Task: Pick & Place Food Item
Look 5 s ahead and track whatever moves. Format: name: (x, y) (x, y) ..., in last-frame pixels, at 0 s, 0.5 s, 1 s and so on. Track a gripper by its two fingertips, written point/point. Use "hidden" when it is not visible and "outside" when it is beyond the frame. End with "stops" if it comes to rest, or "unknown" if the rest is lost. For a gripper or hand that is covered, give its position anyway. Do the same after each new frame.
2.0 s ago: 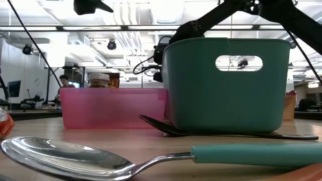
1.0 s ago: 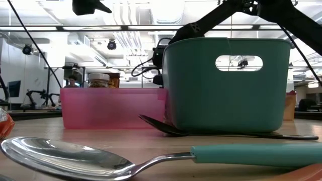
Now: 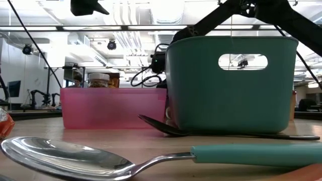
small glass spice jar: hidden hidden (167, 47) (160, 26) (153, 7) (153, 4) (154, 3) (154, 3) hidden hidden hidden
robot's left gripper: (108, 14)/outside (108, 14)/outside (111, 17)/outside (130, 15)/outside (136, 18)/outside (145, 16)/outside (148, 8)/outside (146, 2)/outside outside outside outside
robot's right gripper: (176, 114)/(182, 115) (172, 95)/(178, 97) (169, 68)/(173, 72) (156, 23)/(158, 30) (150, 4)/(153, 12) (149, 3)/(152, 10) (150, 3)/(153, 10) outside/(152, 9) outside outside outside

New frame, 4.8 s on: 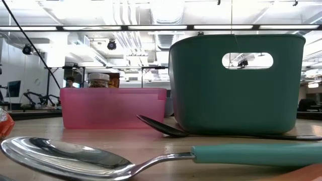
small glass spice jar: hidden hidden hidden hidden hidden hidden hidden (142, 6) (144, 28) (142, 45) (138, 18)
robot's left gripper: outside outside outside outside outside outside outside (102, 7)/outside (92, 14)/outside (92, 14)/outside outside
robot's right gripper: outside outside outside outside outside outside outside outside/(150, 5) (147, 14)/(153, 26) (143, 32)/(149, 42) outside

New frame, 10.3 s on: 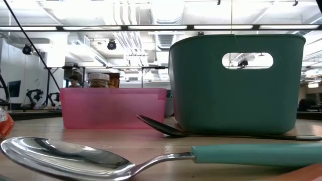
robot's left gripper: outside outside outside (134, 4)/outside (135, 6)/outside (137, 1)/outside outside (131, 0)/(131, 0) (131, 0)/(131, 0) (131, 0)/(131, 0) (126, 5)/(126, 5)
robot's right gripper: outside outside outside outside outside/(138, 1) outside/(138, 3) outside/(138, 3) outside/(142, 6) outside/(142, 6) outside/(143, 7) outside/(161, 8)

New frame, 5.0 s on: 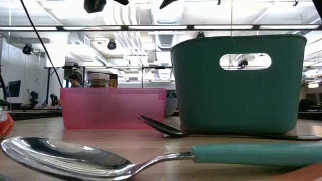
robot's left gripper: (126, 5)/(126, 5) (122, 22)/(123, 20) (139, 54)/(140, 46) (150, 86)/(151, 83) (148, 102)/(148, 103) (148, 102)/(148, 103) (150, 101)/(150, 101) (145, 103)/(145, 103) (141, 103)/(141, 103) (136, 102)/(137, 94) (153, 100)/(139, 104)
robot's right gripper: outside/(161, 8) (186, 6)/(196, 15) (196, 10)/(202, 18) (201, 11)/(202, 13) (202, 10)/(202, 11) (202, 10)/(202, 10) (202, 9)/(203, 9) stops

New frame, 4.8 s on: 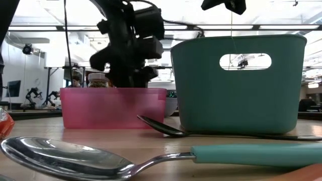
robot's left gripper: (144, 103)/(133, 102) (159, 96)/(143, 102) (162, 96)/(141, 103) (154, 109)/(131, 118) (151, 113)/(129, 121) (142, 119)/(127, 124) (142, 120)/(121, 127) (140, 121)/(124, 126) (149, 102)/(136, 106) (156, 52)/(148, 54) (153, 20)/(150, 20)
robot's right gripper: (203, 8)/(203, 9) (203, 7)/(203, 8) (202, 6)/(202, 6) (202, 5)/(202, 6) (200, 2)/(200, 2) (198, 1)/(199, 1) outside outside outside outside outside

